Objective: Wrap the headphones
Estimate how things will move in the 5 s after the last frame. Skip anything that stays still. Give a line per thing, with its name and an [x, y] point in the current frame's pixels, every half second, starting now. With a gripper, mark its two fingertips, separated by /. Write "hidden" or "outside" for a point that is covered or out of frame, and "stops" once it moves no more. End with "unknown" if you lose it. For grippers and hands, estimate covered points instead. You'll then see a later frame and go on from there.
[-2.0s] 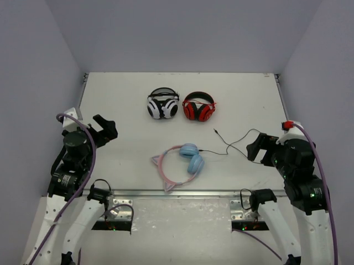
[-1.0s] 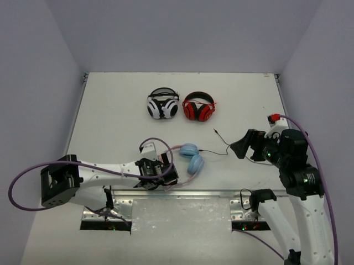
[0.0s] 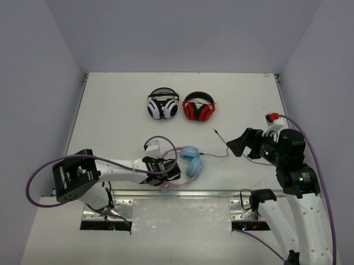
pink and blue cat-ear headphones: [179, 167] [169, 137] [158, 129] [151, 111] [156, 108] [172, 128] [183, 167] [194, 179] [173, 140] [167, 128] [156, 118]
black headphone cable: [235, 146] [230, 147] [222, 147] [214, 148] [204, 145] [215, 141] [218, 142] [221, 150] [215, 152] [210, 151] [207, 149]
robot's left gripper: [158, 170]/[159, 170] [141, 141]/[142, 140] [126, 129]/[127, 129] [120, 111]/[121, 111] [124, 110]/[125, 110] [141, 121]/[142, 121] [165, 150]/[166, 150] [185, 168]/[186, 168] [141, 129]/[142, 129] [135, 121]/[136, 121] [122, 116]/[123, 116]
robot's right gripper: [228, 143]/[244, 143] [211, 146]/[219, 141] [203, 148]/[209, 137] [202, 140]/[208, 134] [207, 132]/[207, 132] [235, 114]/[235, 114] [228, 108]/[228, 108] [219, 114]/[219, 114] [216, 138]/[221, 136] [206, 149]/[214, 135] [207, 141]/[216, 128]

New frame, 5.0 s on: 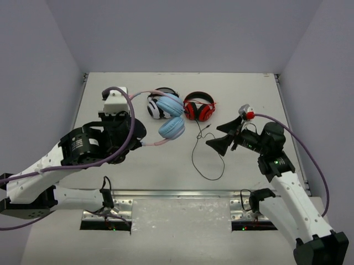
pink and blue cat-ear headphones: [156, 118] [165, 117] [167, 114] [173, 123] [195, 163] [195, 169] [197, 164] [195, 164] [193, 161] [193, 156] [193, 143]
black headphone cable: [207, 149] [206, 147] [209, 148] [215, 155] [219, 160] [220, 162] [219, 161] [217, 161] [213, 160] [210, 155] [213, 146]
robot's left gripper: [122, 116]/[123, 116] [131, 113]/[132, 113] [130, 109]/[132, 109] [142, 121]/[143, 122] [175, 148]/[176, 149] [181, 149]/[181, 149] [179, 144]/[179, 145] [178, 142]/[179, 143] [179, 138]/[179, 139] [174, 133]/[175, 134] [170, 121]/[171, 122]
robot's right gripper: [207, 141]/[216, 128] [198, 153]/[200, 137] [194, 145]/[195, 144] [212, 136]/[212, 136] [210, 136]/[210, 136] [200, 142]/[200, 142] [205, 137]/[205, 137] [200, 137]/[200, 137] [191, 137]/[191, 136] [190, 143]/[191, 141] [185, 140]/[185, 140]

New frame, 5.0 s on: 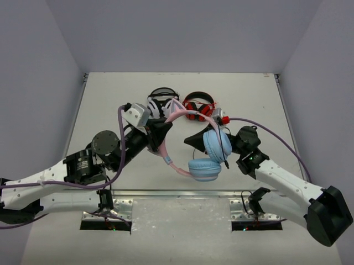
pink and blue cat-ear headphones: [194, 144] [172, 132] [156, 126] [163, 132] [179, 166] [188, 191] [190, 196] [192, 189] [193, 178] [200, 145] [198, 80]
black headphone cable: [213, 146] [211, 146] [208, 145] [217, 141] [219, 146] [217, 158] [213, 164] [215, 164] [216, 165] [210, 145] [204, 99]
robot's left gripper: [170, 122]/[171, 123] [147, 118]/[148, 118] [129, 113]/[130, 113] [132, 113]/[134, 114] [165, 146]/[165, 146] [183, 169]/[183, 170] [186, 169]/[186, 170] [184, 164]/[185, 165] [184, 149]/[185, 150] [177, 119]/[178, 120] [164, 80]/[165, 80]
robot's right gripper: [185, 140]/[185, 140] [209, 125]/[209, 125] [215, 135]/[215, 135] [220, 128]/[220, 128] [232, 108]/[232, 108] [217, 114]/[217, 114] [212, 125]/[212, 125] [213, 128]/[213, 128] [204, 130]/[204, 130] [195, 131]/[195, 131] [191, 135]/[191, 135]

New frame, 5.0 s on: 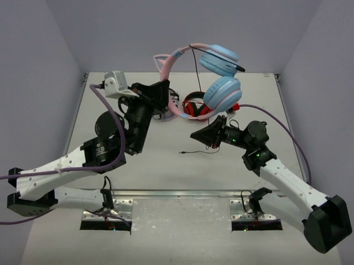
pink and blue cat-ear headphones: [199, 82] [176, 49] [157, 61] [168, 115] [186, 147] [189, 153] [187, 147] [185, 117] [182, 95] [184, 85] [175, 88]
black headphone cable: [205, 99] [187, 86] [184, 111] [180, 125] [195, 144] [200, 142] [198, 141] [189, 114] [185, 97] [186, 91] [184, 91]
robot's left gripper: [164, 80]/[165, 80] [144, 57]/[146, 57] [125, 64]/[126, 64] [139, 108]/[140, 108] [165, 134]/[166, 135] [170, 138]/[171, 139] [166, 133]/[167, 133] [156, 99]/[157, 99] [149, 84]/[150, 84] [145, 79]/[147, 79] [138, 81]/[140, 81]
robot's right gripper: [191, 135]/[191, 135] [188, 142]/[188, 142] [185, 144]/[185, 144] [185, 135]/[185, 135] [200, 119]/[200, 119] [218, 110]/[218, 110] [211, 113]/[211, 113] [187, 122]/[187, 122] [181, 129]/[181, 129] [176, 141]/[176, 141] [201, 125]/[201, 125]

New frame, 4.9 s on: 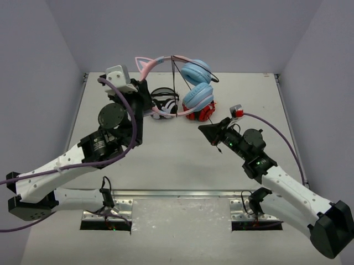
pink and blue cat-ear headphones: [177, 86] [174, 88] [183, 76] [182, 89] [177, 117] [179, 139] [180, 156] [178, 158] [177, 156] [179, 154] [180, 156]
black headphone cable: [185, 89] [183, 92] [186, 84] [182, 96] [175, 118] [179, 138] [182, 155] [181, 157] [182, 155] stops
robot's left gripper: [140, 80]/[141, 80] [130, 86]/[131, 85] [147, 70]/[148, 69] [150, 85]/[151, 85] [147, 115]/[149, 115] [156, 129]/[157, 129] [159, 141]/[160, 141] [156, 144]/[157, 144] [154, 146]/[155, 147] [157, 144]/[158, 145] [159, 143]/[160, 144]
robot's right gripper: [199, 126]/[199, 126] [198, 126]/[198, 126] [180, 144]/[180, 144] [174, 147]/[174, 147] [185, 153]/[185, 153] [184, 153]/[184, 153] [190, 147]/[191, 146] [194, 142]/[195, 141] [196, 140]/[196, 139] [194, 136]/[194, 135] [192, 136]/[192, 135]

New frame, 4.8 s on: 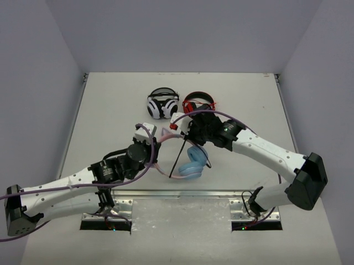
pink and blue cat-ear headphones: [181, 156] [180, 157] [179, 160] [179, 162] [182, 161] [183, 153] [175, 149] [162, 150] [154, 151] [154, 150] [161, 153]
black headphone cable: [185, 155] [184, 156] [183, 158] [183, 160] [187, 159] [188, 153] [180, 149] [166, 151] [157, 150] [158, 149] [164, 152]
robot's left gripper: [159, 143]/[160, 144] [158, 143]/[159, 144] [157, 143]/[159, 144] [159, 145]/[161, 146] [166, 145]/[167, 146] [178, 138]/[179, 139] [168, 124]/[168, 125] [166, 132]/[166, 133] [159, 130]/[159, 130] [158, 132]/[158, 133] [163, 135]/[163, 136]
robot's right gripper: [192, 136]/[192, 136] [193, 138]/[194, 135] [195, 138]/[197, 133] [197, 137]/[205, 124] [220, 116]/[234, 114] [224, 115]/[239, 112] [221, 122]/[235, 119] [219, 129]/[231, 124] [214, 135]/[227, 127] [217, 134]/[232, 124] [217, 134]/[232, 124]

